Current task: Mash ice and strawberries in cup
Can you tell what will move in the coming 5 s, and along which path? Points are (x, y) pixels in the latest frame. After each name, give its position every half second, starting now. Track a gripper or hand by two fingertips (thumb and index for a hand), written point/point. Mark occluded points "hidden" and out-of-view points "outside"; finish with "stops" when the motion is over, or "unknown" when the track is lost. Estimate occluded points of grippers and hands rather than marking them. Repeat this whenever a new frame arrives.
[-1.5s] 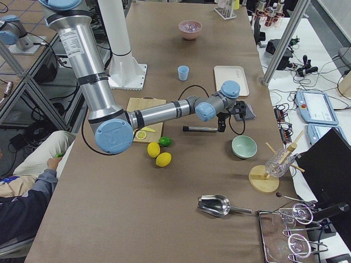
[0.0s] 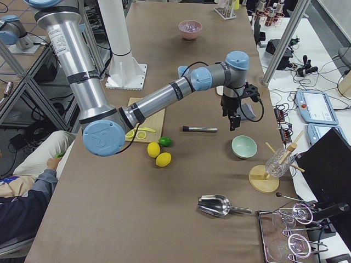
human hand: (55, 158)/(61, 158) (56, 158)/(62, 158) (56, 158)/(62, 158) (53, 160)/(60, 157) (51, 161)/(59, 156) (50, 163)/(60, 156) (55, 166)/(64, 159) (57, 168)/(65, 162) stops
robot's right gripper: (225, 117)/(232, 130) (224, 122)/(231, 135) (223, 130)/(229, 145) (219, 138)/(223, 155) (217, 139)/(222, 155) (218, 138)/(222, 155) (218, 138)/(222, 155) (217, 141)/(221, 157) stops

